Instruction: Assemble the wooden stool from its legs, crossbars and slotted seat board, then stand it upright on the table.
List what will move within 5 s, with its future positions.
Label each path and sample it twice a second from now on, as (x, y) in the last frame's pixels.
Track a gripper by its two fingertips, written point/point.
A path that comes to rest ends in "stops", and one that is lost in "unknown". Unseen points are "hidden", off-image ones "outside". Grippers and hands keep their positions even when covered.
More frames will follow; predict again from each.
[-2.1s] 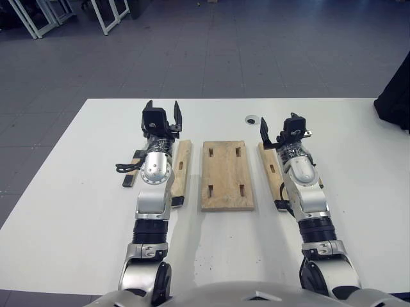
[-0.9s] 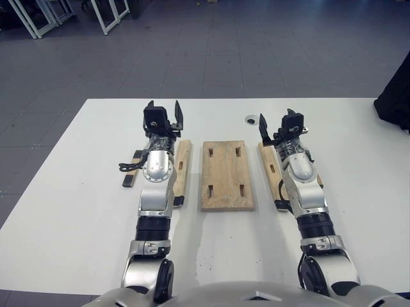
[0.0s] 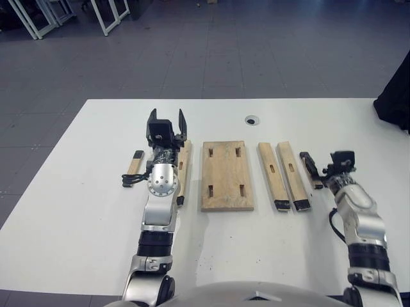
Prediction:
short wooden crossbar with black ends: (311, 170) (311, 171) (310, 155) (274, 142) (237, 130) (221, 125) (217, 124) (213, 124) (146, 145) (143, 152) (148, 151)
left gripper: (155, 108)/(180, 109) (157, 111)/(182, 111) (167, 111)/(190, 109) (185, 109)/(203, 106) (202, 107)/(216, 103) (205, 105)/(216, 102) (198, 104)/(208, 101) (191, 102)/(199, 101) (131, 128)/(138, 127) (129, 137)/(136, 136) (139, 135)/(145, 135)
right gripper: (304, 157)/(332, 155) (307, 178)/(322, 177) (307, 162)/(321, 161) (275, 152)/(286, 147) (242, 143)/(252, 133) (230, 141)/(239, 128) (231, 145)/(241, 130) (231, 148)/(243, 131) (245, 123)/(263, 112) (243, 124)/(261, 114) (238, 112)/(257, 102)

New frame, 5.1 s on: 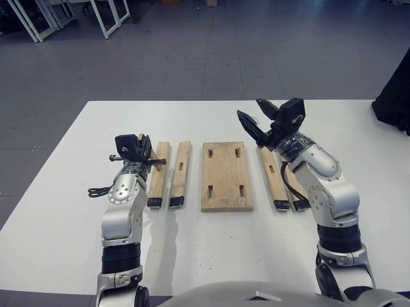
short wooden crossbar with black ends: (149, 151) (151, 151) (151, 152) (151, 152) (151, 152) (151, 152) (151, 152) (151, 153) (151, 153) (139, 135) (146, 115)
slotted wooden leg with black tip: (160, 174) (160, 173) (160, 173) (160, 173) (160, 173) (160, 173) (160, 173) (160, 174) (159, 174) (155, 153) (184, 132)
left gripper: (141, 135)/(147, 135) (145, 152)/(156, 152) (133, 125)/(149, 123) (134, 113)/(150, 111) (134, 95)/(151, 94) (124, 39)/(141, 40) (138, 136)/(161, 137) (143, 170)/(166, 171) (147, 186)/(167, 185) (144, 168)/(162, 168) (164, 162)/(178, 166)
right gripper: (237, 110)/(256, 99) (231, 117)/(250, 104) (232, 118)/(250, 104) (230, 117)/(248, 104) (228, 119)/(245, 104) (228, 123)/(246, 109) (230, 133)/(247, 118) (228, 138)/(245, 124) (225, 141)/(242, 129) (230, 132)/(246, 123) (245, 113)/(258, 107)

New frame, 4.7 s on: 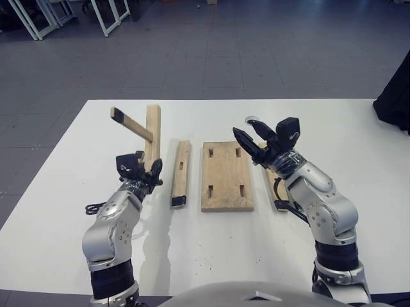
short wooden crossbar with black ends: (133, 125) (155, 108) (172, 116) (178, 122) (184, 128) (196, 124) (218, 105) (228, 103) (222, 122) (223, 128) (223, 118)
slotted wooden leg with black tip: (152, 143) (206, 125) (224, 133) (228, 141) (231, 148) (240, 142) (255, 117) (260, 111) (253, 128) (253, 134) (253, 124)
left gripper: (142, 159)/(160, 159) (178, 163)/(190, 171) (191, 171)/(202, 184) (195, 176)/(205, 189) (198, 180)/(209, 194) (202, 181)/(212, 196) (205, 178)/(216, 194) (209, 182)/(217, 202) (211, 198)/(216, 222) (202, 187)/(210, 209) (216, 175)/(222, 196)
right gripper: (233, 128)/(249, 120) (254, 103)/(264, 98) (243, 120)/(247, 114) (240, 126)/(240, 120) (238, 131)/(234, 126) (240, 126)/(239, 120) (248, 106)/(258, 97) (249, 103)/(266, 93) (242, 121)/(259, 110) (242, 126)/(258, 116) (242, 115)/(259, 106)

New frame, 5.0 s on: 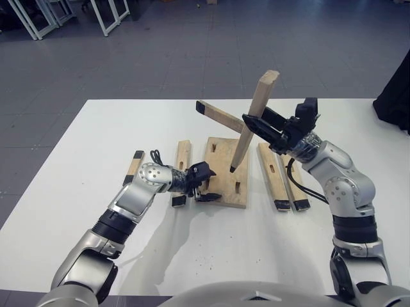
short wooden crossbar with black ends: (223, 118) (221, 116) (221, 114) (222, 116) (224, 138) (228, 145) (232, 148) (232, 148) (240, 152) (249, 155) (245, 150)
slotted wooden leg with black tip: (253, 124) (251, 122) (252, 120) (252, 121) (253, 140) (258, 146) (261, 148) (261, 147) (271, 153) (281, 157) (276, 152)
wooden seat board with four slots: (225, 172) (225, 172) (223, 174) (223, 189) (222, 195) (223, 200) (227, 206) (228, 206) (235, 210) stops
left gripper: (216, 175)/(222, 196) (209, 185)/(213, 207) (207, 189)/(207, 213) (207, 210)/(204, 237) (203, 213)/(199, 240) (205, 221)/(201, 249) (210, 228)/(205, 257) (211, 228)/(206, 257) (215, 231)/(210, 261) (218, 231)/(213, 262) (218, 231)/(216, 263)
right gripper: (242, 115)/(259, 106) (241, 114)/(258, 104) (241, 112)/(259, 103) (241, 115)/(256, 104) (244, 140)/(249, 126) (252, 147)/(253, 134) (256, 149)/(256, 138) (256, 148)/(256, 138) (254, 174)/(255, 162) (263, 189)/(268, 172) (273, 197)/(279, 174)

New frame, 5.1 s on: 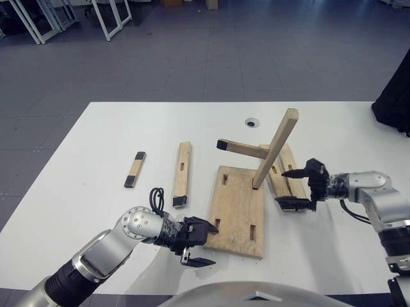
slotted wooden leg with black tip: (293, 177) (293, 177) (293, 177) (293, 177) (294, 177) (294, 177) (295, 177) (308, 142) (335, 56) (252, 128) (222, 166)
left gripper: (218, 232)/(216, 263) (218, 231)/(218, 262) (219, 230)/(219, 261) (220, 229)/(219, 259) (221, 220)/(223, 250) (221, 204)/(227, 235) (223, 196)/(232, 227) (223, 184)/(234, 212) (221, 159)/(234, 183) (216, 148)/(226, 169) (221, 148)/(225, 168)
right gripper: (275, 199)/(281, 175) (318, 38)/(335, 24) (303, 48)/(324, 39) (288, 58)/(313, 55) (282, 94)/(308, 93) (282, 147)/(308, 147) (286, 182)/(307, 181) (299, 147)/(316, 147) (327, 59)/(344, 65) (262, 155)/(269, 141) (236, 193)/(241, 172)

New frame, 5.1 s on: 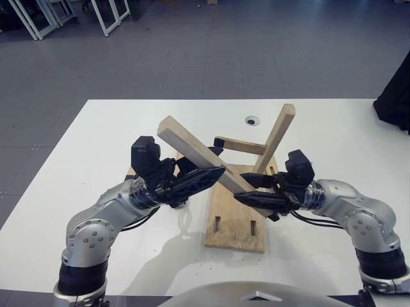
wooden seat board with four slots: (236, 207) (236, 207) (236, 207) (236, 207) (237, 209) (254, 212) stops
slotted wooden leg with black tip: (220, 169) (204, 158) (188, 147) (171, 138) (180, 141) (176, 145) (193, 161) (201, 155) (204, 157) (208, 157) (212, 156)
left gripper: (223, 148)/(225, 168) (206, 139)/(209, 155) (190, 130)/(193, 143) (176, 122)/(179, 134) (185, 126)/(188, 138) (181, 131)/(186, 143) (197, 149)/(204, 161) (206, 143)/(212, 155) (210, 146)/(214, 158) (213, 147)/(219, 158) (217, 146)/(223, 157)
right gripper: (234, 196)/(240, 175) (240, 206)/(244, 183) (246, 216)/(248, 192) (245, 244)/(244, 216) (265, 267)/(257, 237) (295, 261)/(279, 232) (284, 248)/(271, 219) (266, 232)/(258, 205) (261, 223)/(253, 198) (259, 220)/(251, 194) (256, 218)/(249, 192)

